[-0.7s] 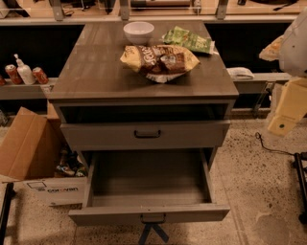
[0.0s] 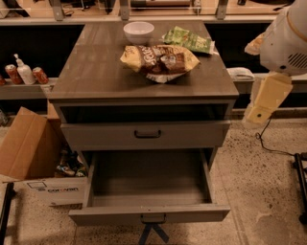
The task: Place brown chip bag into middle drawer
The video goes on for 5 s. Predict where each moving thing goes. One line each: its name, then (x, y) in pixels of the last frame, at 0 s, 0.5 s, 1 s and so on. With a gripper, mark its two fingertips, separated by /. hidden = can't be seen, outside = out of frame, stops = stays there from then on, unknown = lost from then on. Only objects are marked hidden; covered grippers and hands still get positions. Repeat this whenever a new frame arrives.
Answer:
robot gripper with yellow fingers: (249, 124)/(246, 50) (233, 118)/(234, 49) (217, 111)/(222, 49) (201, 98)/(205, 41) (190, 90)/(194, 35) (181, 84)/(185, 32) (173, 83)/(177, 33) (167, 77)/(168, 42) (166, 68)/(167, 48) (170, 61)/(170, 47) (177, 61)/(178, 47)

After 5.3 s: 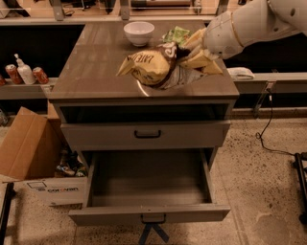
brown chip bag: (168, 66) (170, 83) (168, 108) (168, 131) (171, 144) (173, 158) (173, 170) (173, 175) (171, 175) (168, 178) (166, 183)
robot gripper with yellow fingers: (181, 64)/(182, 49) (182, 79)/(183, 64) (180, 104)/(180, 89) (179, 127)/(179, 113) (182, 140)/(182, 127) (183, 155)/(183, 143) (182, 167)/(183, 158) (181, 173)/(183, 164) (179, 172)/(181, 165) (175, 174)/(178, 166) (175, 182)/(186, 161)

